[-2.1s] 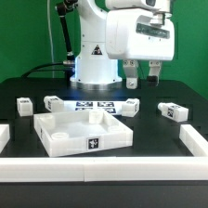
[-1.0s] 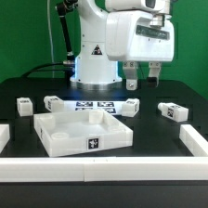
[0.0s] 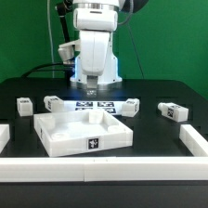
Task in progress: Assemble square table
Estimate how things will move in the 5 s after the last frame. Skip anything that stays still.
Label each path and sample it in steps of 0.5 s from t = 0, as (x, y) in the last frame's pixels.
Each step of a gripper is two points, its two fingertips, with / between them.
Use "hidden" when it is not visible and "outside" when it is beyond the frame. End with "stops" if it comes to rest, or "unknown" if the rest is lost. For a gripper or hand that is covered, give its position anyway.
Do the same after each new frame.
white square tabletop: (82, 131) (82, 131) (82, 131) (82, 131) (82, 131) (82, 131) (84, 132) (99, 137) (122, 144) (134, 147) (142, 147)
gripper: (92, 96)/(92, 90) (89, 98)/(79, 92) (80, 103)/(69, 96) (70, 116)/(61, 107) (68, 126)/(61, 115) (64, 121)/(64, 120) (64, 120)/(64, 119) (81, 122)/(81, 121) (114, 131)/(114, 129) (115, 131)/(114, 129) (133, 132)/(133, 131)

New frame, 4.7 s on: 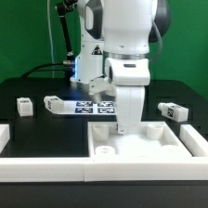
white square tabletop: (137, 147) (146, 147) (152, 147) stops
gripper: (119, 131)/(118, 130) (136, 132)/(136, 131) (137, 135)/(134, 128) (138, 138)/(133, 125) (138, 137)/(134, 124) (155, 113)/(161, 104) (166, 110)/(181, 103) (184, 108)/(206, 103) (177, 109)/(197, 105) (172, 105)/(193, 101) (173, 109)/(193, 104)

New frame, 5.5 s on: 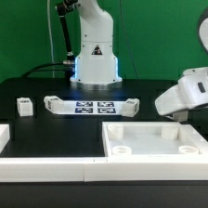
white table leg: (174, 111) (172, 111) (172, 111) (177, 95) (181, 78) (188, 46) (188, 76) (183, 93) (176, 108) (189, 116) (197, 118)
gripper: (168, 114)/(187, 110) (171, 113)/(181, 111) (172, 113)/(180, 111) (177, 83)/(187, 82) (180, 77)/(191, 76) (185, 42)/(198, 41) (183, 71)/(196, 70) (177, 83)/(191, 82) (166, 94)/(180, 94) (192, 109)/(206, 107) (185, 109)/(199, 107)

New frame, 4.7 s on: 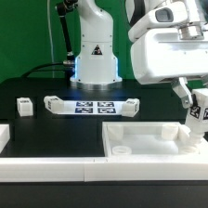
white table leg: (199, 115) (196, 119) (194, 123) (193, 127) (193, 131) stops
gripper: (194, 106)/(206, 104) (185, 113)/(198, 112) (188, 116)/(201, 114) (186, 117)/(200, 115) (178, 119)/(206, 114) (178, 119)/(206, 114) (183, 118)/outside (183, 122)/outside (181, 122)/outside (173, 129)/(206, 118) (176, 132)/outside

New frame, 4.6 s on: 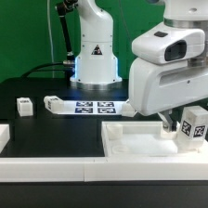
gripper: (174, 130)/(206, 119) (179, 131)/(206, 121) (184, 128)/(201, 125) (182, 125)/(200, 127) (184, 125)/(198, 129) (195, 122)/(206, 128) (187, 117)/outside (183, 117)/outside (170, 125)/outside (180, 124)/(204, 122) (183, 121)/(201, 123)

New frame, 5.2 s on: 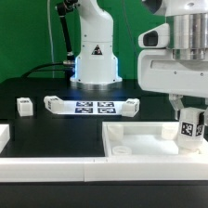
gripper: (187, 120)/(203, 123) (188, 121)/(196, 125) (177, 120)/outside (173, 122)/outside (169, 123)/outside (180, 121)/(199, 122) (186, 120)/(197, 124) (192, 119)/(199, 125) (179, 120)/outside (175, 122)/outside (185, 123)/outside

